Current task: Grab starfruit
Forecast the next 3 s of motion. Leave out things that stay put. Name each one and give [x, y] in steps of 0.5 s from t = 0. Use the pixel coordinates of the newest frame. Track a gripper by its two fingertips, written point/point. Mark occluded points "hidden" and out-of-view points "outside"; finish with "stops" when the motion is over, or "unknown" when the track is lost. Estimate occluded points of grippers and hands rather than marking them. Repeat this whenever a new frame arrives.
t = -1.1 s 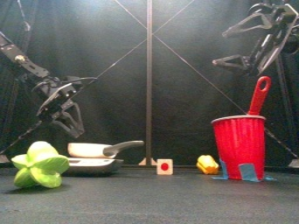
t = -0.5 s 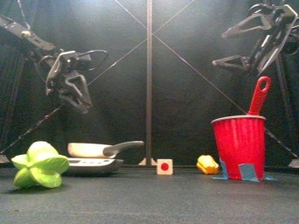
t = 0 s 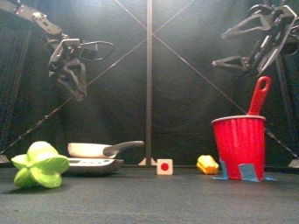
left gripper: [84, 96]/[80, 101] [83, 87]/[78, 91] [73, 96]/[48, 117] [74, 116]/[28, 146] [68, 144]/[10, 172] [69, 151]/[12, 179] [57, 154]/[21, 170]
right gripper: [221, 36]/[213, 64] [221, 36]/[213, 64] [222, 39]/[214, 66] [222, 40]/[214, 67] stops

